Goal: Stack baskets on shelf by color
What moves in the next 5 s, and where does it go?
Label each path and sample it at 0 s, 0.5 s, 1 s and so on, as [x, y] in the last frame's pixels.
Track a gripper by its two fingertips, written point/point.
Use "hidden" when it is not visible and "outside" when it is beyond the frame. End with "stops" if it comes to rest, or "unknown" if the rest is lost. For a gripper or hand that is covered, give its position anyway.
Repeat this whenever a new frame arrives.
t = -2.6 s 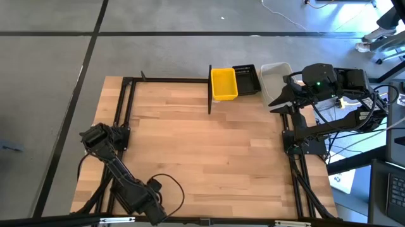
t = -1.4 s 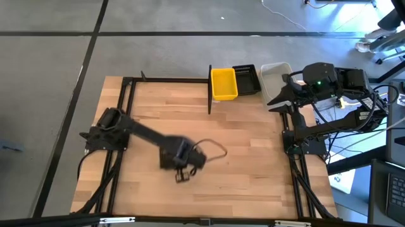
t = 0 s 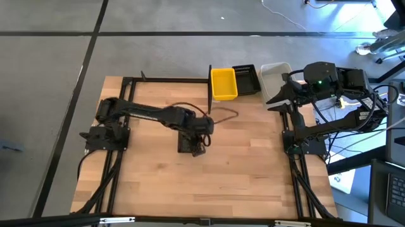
black perforated basket: [189, 138] [189, 138] [189, 138] [189, 138] [189, 138] [189, 138] [190, 141] [196, 132] [209, 112] [230, 78] [241, 68]
robot's left gripper: [199, 140]/[199, 142] [182, 107]/[183, 109] [156, 96]/[157, 99] [150, 96]/[150, 98] [149, 96]/[150, 99] [149, 96]/[150, 99] [149, 96]/[150, 99] [148, 97]/[149, 99] [148, 97]/[148, 99] [149, 97]/[149, 99] [153, 98]/[153, 100]
robot's right gripper: [268, 110]/[267, 105] [250, 106]/[251, 102] [220, 120]/[224, 118] [203, 132]/[207, 132] [199, 135]/[203, 134] [198, 139]/[202, 138] [199, 142]/[201, 141] [193, 141]/[193, 141] [220, 114]/[220, 114] [240, 79]/[240, 79] [253, 64]/[253, 64]

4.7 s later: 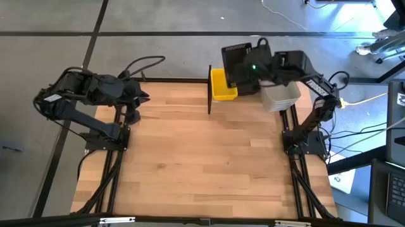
black perforated basket: [239, 65] [243, 69] [245, 72] [245, 72] [244, 74] [243, 76] [242, 77] stops
robot's left gripper: [150, 97]/[151, 99] [155, 98]/[156, 101] [159, 97]/[160, 100] stops
robot's right gripper: [248, 67]/[248, 67] [254, 67]/[254, 67] [258, 71]/[258, 71] [256, 73]/[256, 73] [256, 73]/[256, 73] [254, 74]/[254, 74] [252, 77]/[253, 76] [250, 77]/[253, 77] [250, 79]/[251, 78] [249, 79]/[251, 79] [248, 81]/[251, 80]

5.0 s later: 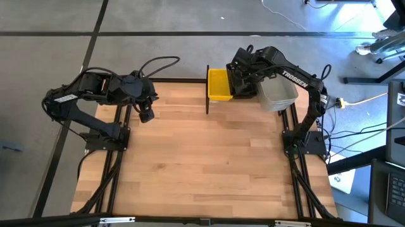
robot's right gripper: [248, 81]/[251, 80] [248, 80]/[251, 80] [250, 79]/[253, 78] [250, 76]/[254, 75] [252, 71]/[255, 70] [250, 94]/[252, 91] [269, 126]/[270, 123] [274, 113]/[276, 110] [275, 106]/[277, 103] [274, 102]/[276, 100] [267, 97]/[267, 95]

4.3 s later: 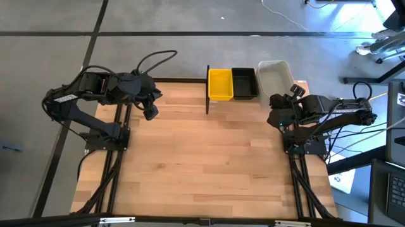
robot's left gripper: [162, 92]/[163, 94] [162, 97]/[163, 99] [145, 96]/[145, 96] [135, 106]/[135, 106] [131, 114]/[131, 114] [134, 115]/[134, 115] [151, 120]/[151, 120] [160, 128]/[160, 128] stops
robot's right gripper: [275, 102]/[277, 99] [270, 98]/[273, 96] [276, 94]/[276, 94] [279, 109]/[279, 109] [278, 120]/[278, 120] [277, 124]/[277, 124] [266, 130]/[266, 130] [258, 135]/[258, 135] [255, 134]/[255, 133] stops

